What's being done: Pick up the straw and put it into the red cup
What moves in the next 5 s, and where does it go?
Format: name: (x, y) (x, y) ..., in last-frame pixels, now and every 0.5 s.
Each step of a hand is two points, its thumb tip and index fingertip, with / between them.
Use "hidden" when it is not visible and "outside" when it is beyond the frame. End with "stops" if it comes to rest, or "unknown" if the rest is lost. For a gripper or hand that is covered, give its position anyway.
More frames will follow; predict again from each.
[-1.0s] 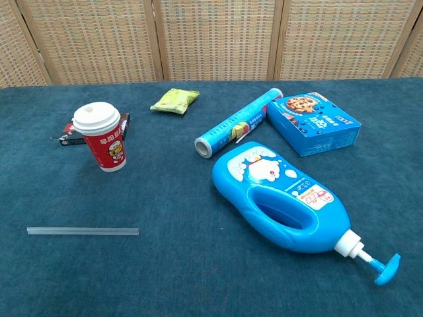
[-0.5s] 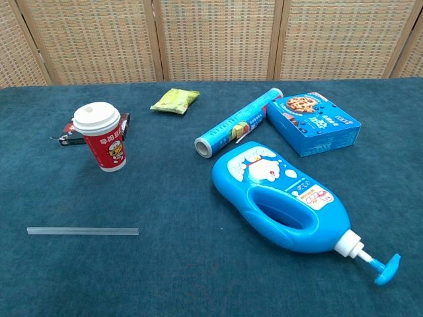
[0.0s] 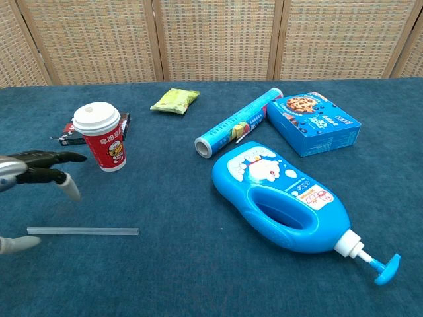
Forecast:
clear plastic straw: (83, 231) (83, 231) (83, 231) (83, 231) (83, 232) (87, 219) (84, 205) (75, 125) (63, 56) (56, 48) (65, 56)
five-fingered robot hand: (39, 240)/(78, 199) (106, 225)/(125, 211) (116, 233)/(130, 222) (122, 234)/(135, 225) (125, 236)/(136, 227) (126, 236)/(134, 230) (129, 215)/(137, 207) (86, 104)/(94, 96) (49, 3)/(48, 0) (34, 0)/(33, 0) (44, 4)/(44, 0)

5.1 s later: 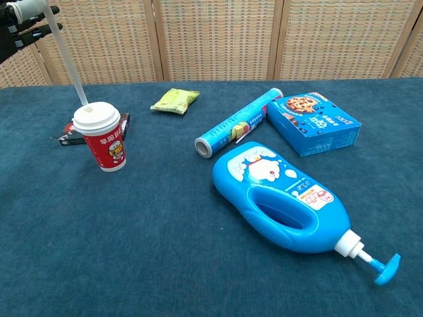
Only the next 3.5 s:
clear plastic straw: (67, 57) (70, 65) (74, 70) (75, 83) (82, 103) (89, 113) stops
five-fingered robot hand: (46, 5)/(46, 0) (50, 13)/(53, 7) (55, 18)/(59, 12) (56, 34)/(59, 28) (66, 58)/(69, 52) (64, 64)/(63, 41) (34, 56)/(32, 9) outside

